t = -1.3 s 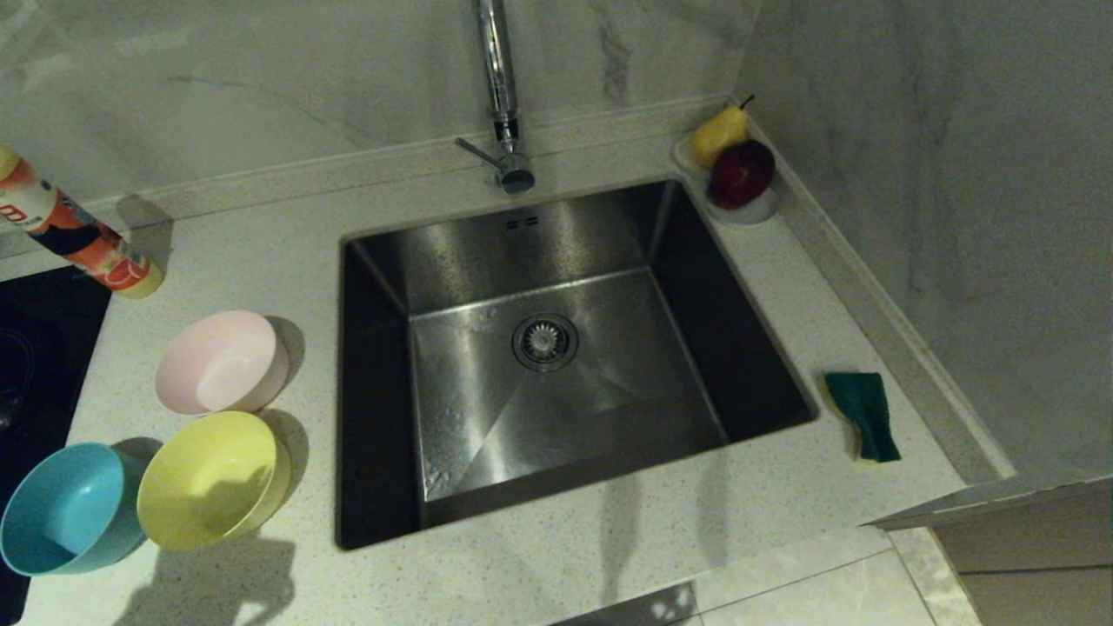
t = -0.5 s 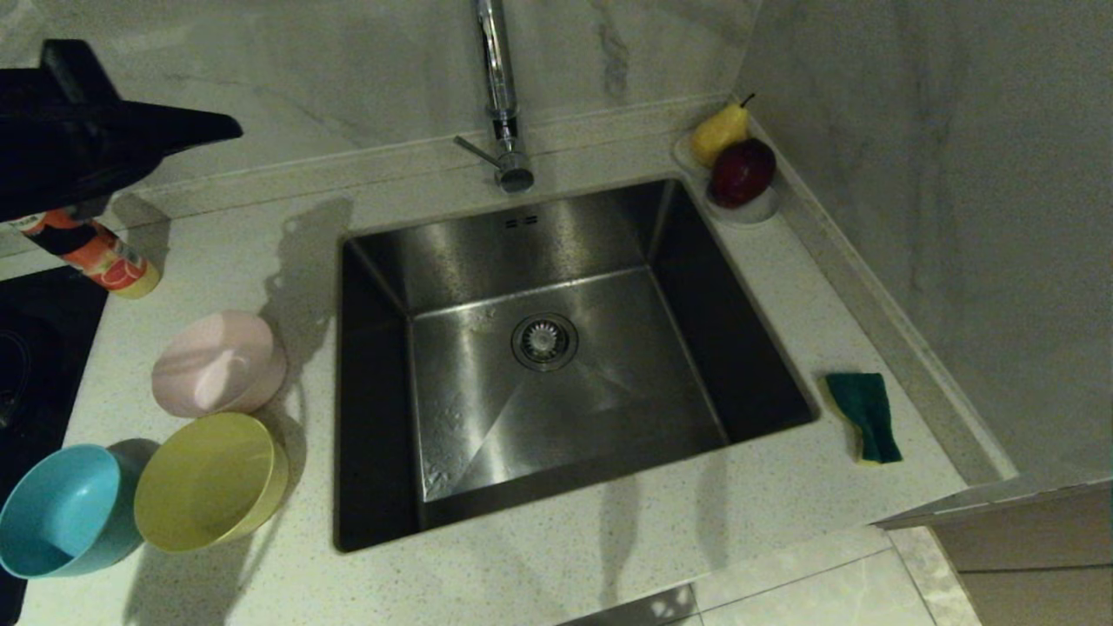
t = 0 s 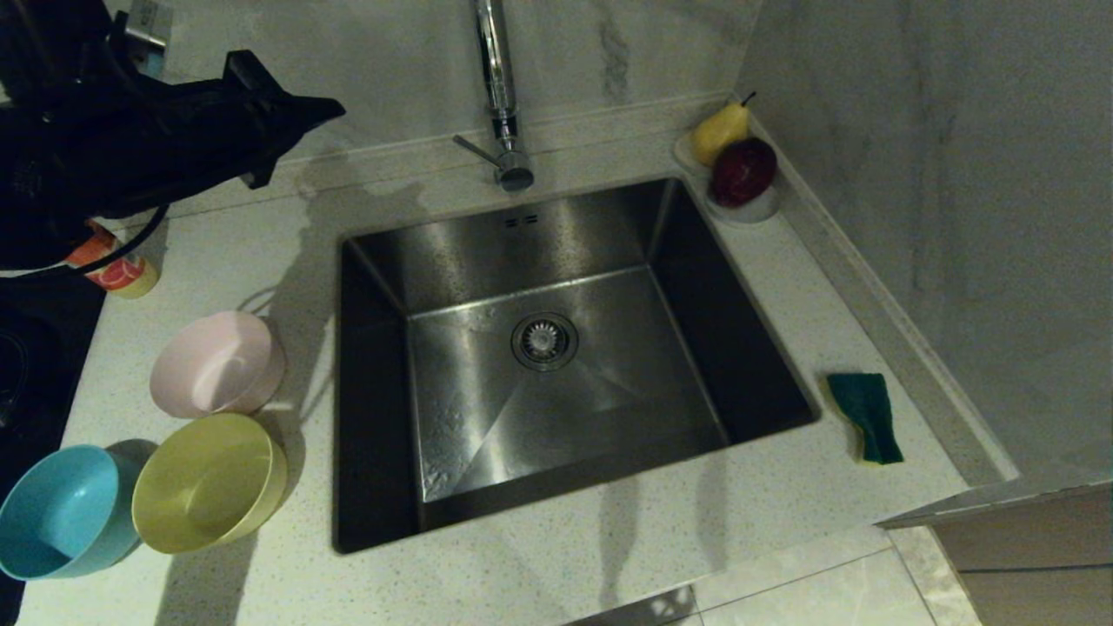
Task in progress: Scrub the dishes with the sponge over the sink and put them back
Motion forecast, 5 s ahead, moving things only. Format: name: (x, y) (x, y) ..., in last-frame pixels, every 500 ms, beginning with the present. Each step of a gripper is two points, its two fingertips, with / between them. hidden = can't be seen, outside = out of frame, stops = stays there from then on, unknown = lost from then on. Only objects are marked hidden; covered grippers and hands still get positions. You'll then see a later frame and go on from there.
robot's left gripper: (337, 112)/(338, 111) (388, 120)/(388, 119) (418, 120)/(419, 119) (438, 125)/(438, 124) (444, 130)/(445, 129) (457, 130)/(457, 129) (465, 135)/(466, 135) (463, 151)/(463, 150) (463, 152)/(463, 151) (383, 87)/(383, 87) (281, 68)/(282, 67)

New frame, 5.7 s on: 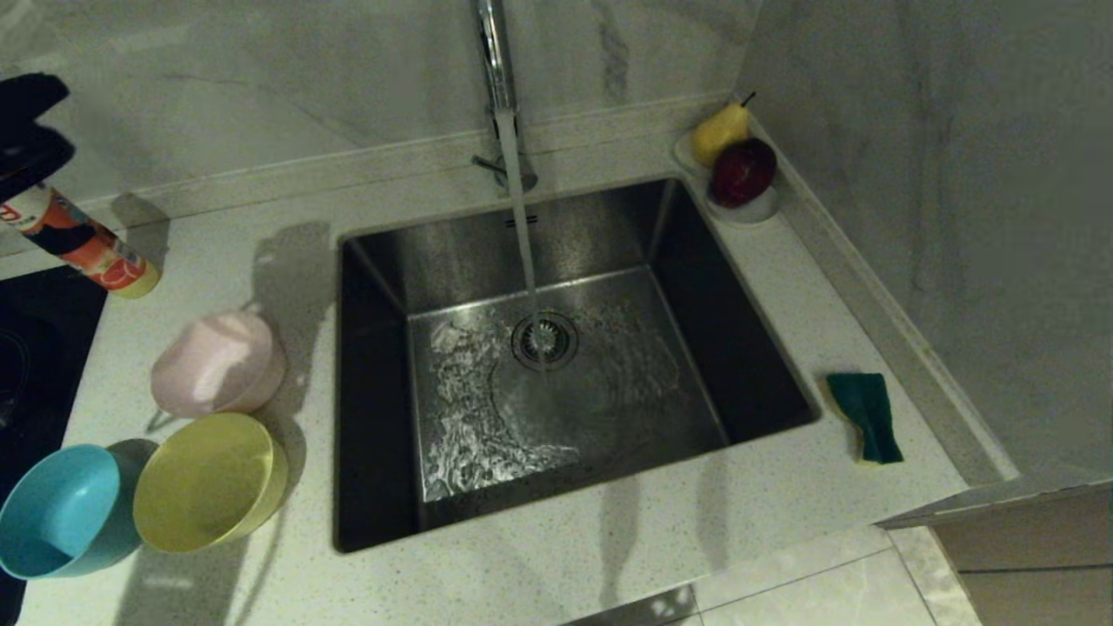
robot's left gripper: (50, 89)/(52, 89) outside outside outside stops

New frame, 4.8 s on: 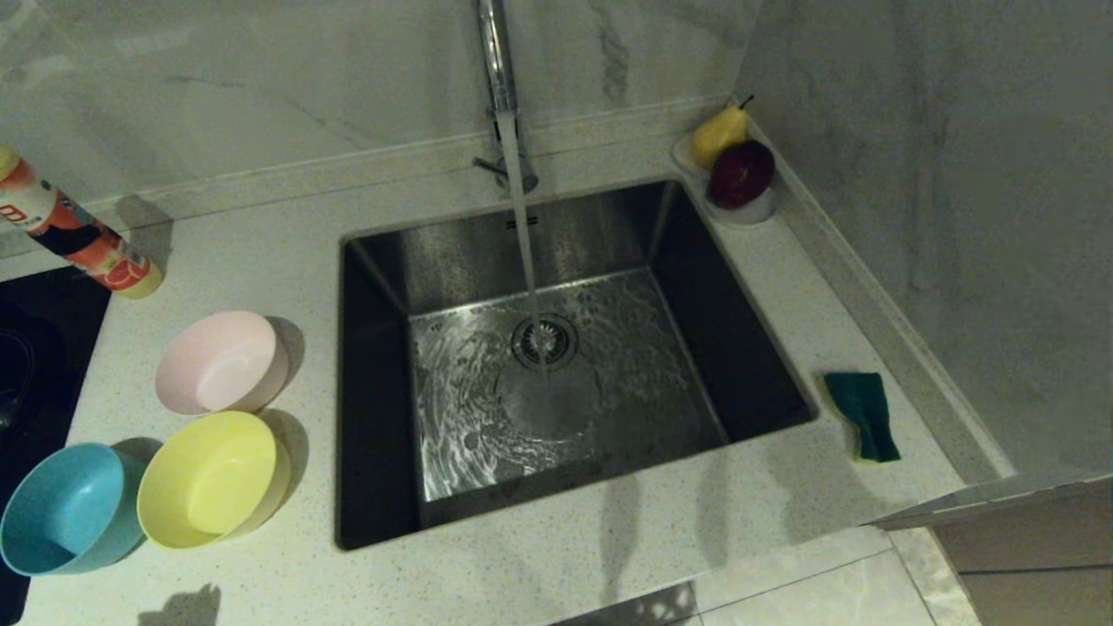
robot's right gripper: outside outside (977, 420)/(1028, 407) (882, 433)/(951, 416) (842, 428)/(916, 411) (823, 423)/(897, 405) (823, 417)/(898, 398) (836, 432)/(914, 409) (838, 434)/(917, 411) (838, 437)/(911, 415) (862, 429)/(880, 423)

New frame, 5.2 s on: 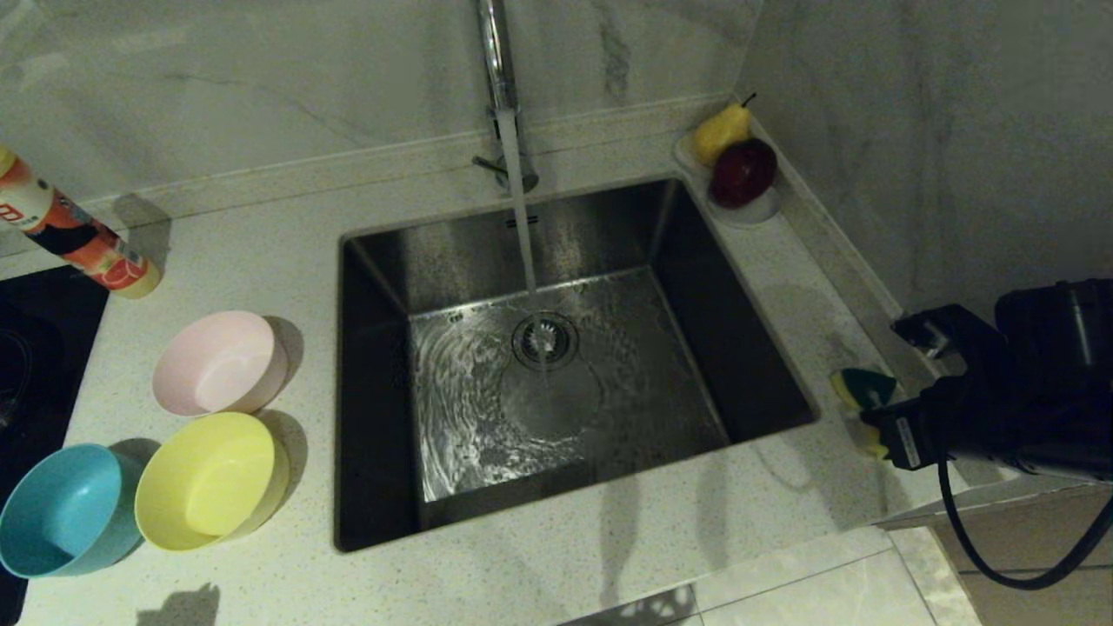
green and yellow sponge: (871, 412) (896, 414) (924, 433) (951, 456) (949, 460) (924, 475) (910, 481) (908, 468) (905, 456) stops
robot's left gripper: outside outside outside outside outside outside outside outside outside outside/(45, 394) outside/(46, 438)
robot's right gripper: (871, 427)/(873, 426) (885, 421)/(887, 420) (919, 459)/(921, 458) (934, 460)/(935, 459) (931, 464)/(933, 463) (906, 482)/(907, 481) (894, 489)/(895, 487) (892, 471)/(894, 470) (891, 463)/(893, 462) stops

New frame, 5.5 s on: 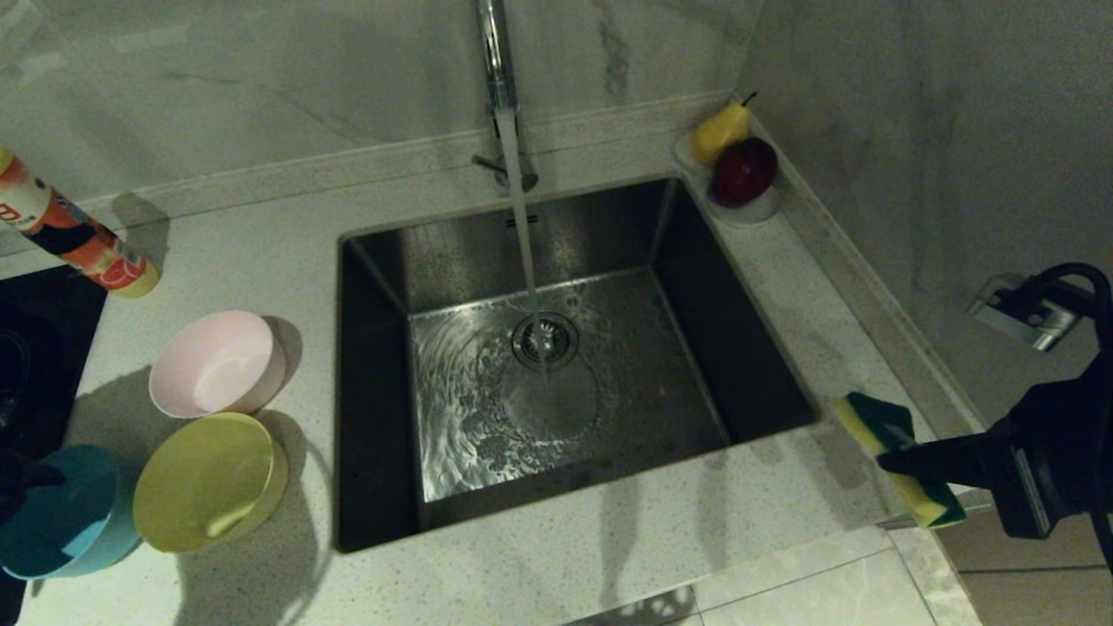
green and yellow sponge: (899, 457) (898, 461) (899, 461) (903, 464) (905, 465) (910, 466) (918, 467) stops
blue bowl: (73, 510) (73, 510) (73, 510) (73, 510) (73, 510) (60, 497) (31, 471) (11, 441) (132, 353) (253, 265) (412, 237)
robot's left gripper: outside/(51, 478) outside/(67, 500) outside/(86, 510) (4, 595)/(100, 507) (5, 595)/(101, 506) (29, 560)/(70, 522) (26, 537)/(29, 535) outside outside (99, 226)/(102, 223) (367, 266)/(370, 264)
robot's right gripper: (885, 465)/(886, 464) (883, 467)/(885, 466) (884, 467)/(886, 466) (890, 475)/(892, 474) (891, 473)/(893, 472) (893, 474)/(894, 473) (899, 474)/(901, 473) stops

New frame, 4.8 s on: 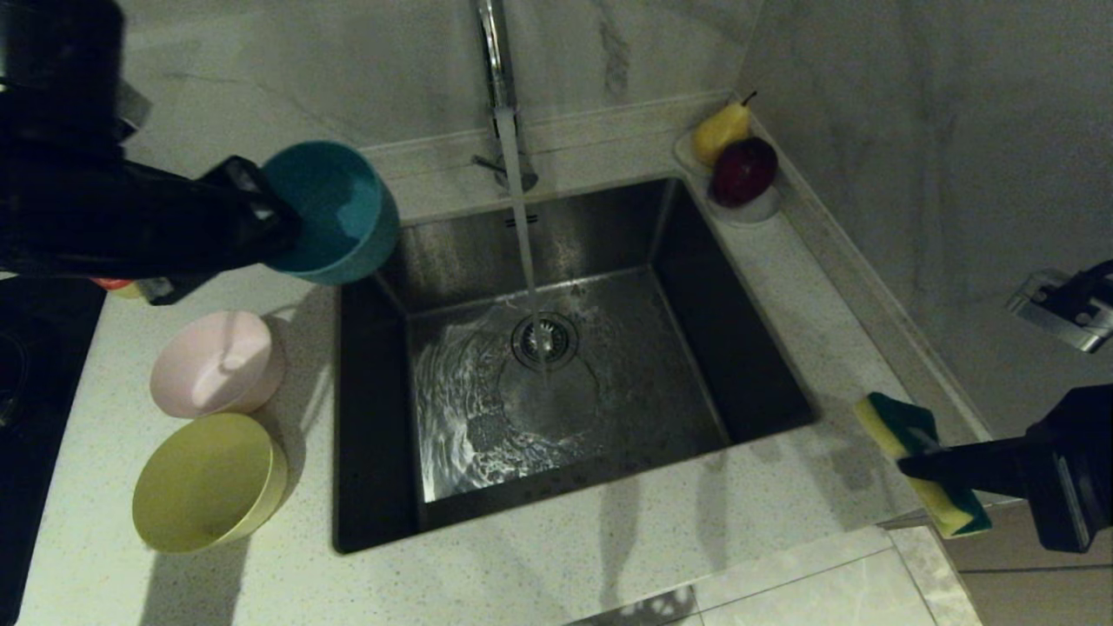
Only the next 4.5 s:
blue bowl: (325, 212) (471, 253) (513, 278) (515, 285) (494, 280) (463, 212) (414, 153) (366, 75) (311, 10) (294, 52)
robot's left gripper: (279, 246)/(281, 244) (443, 282)/(445, 281) (478, 303)/(480, 302) (473, 305)/(475, 304) (450, 299)/(453, 298) (415, 228)/(418, 227) (367, 157)/(370, 156) (317, 78)/(321, 77) outside (259, 59)/(263, 58)

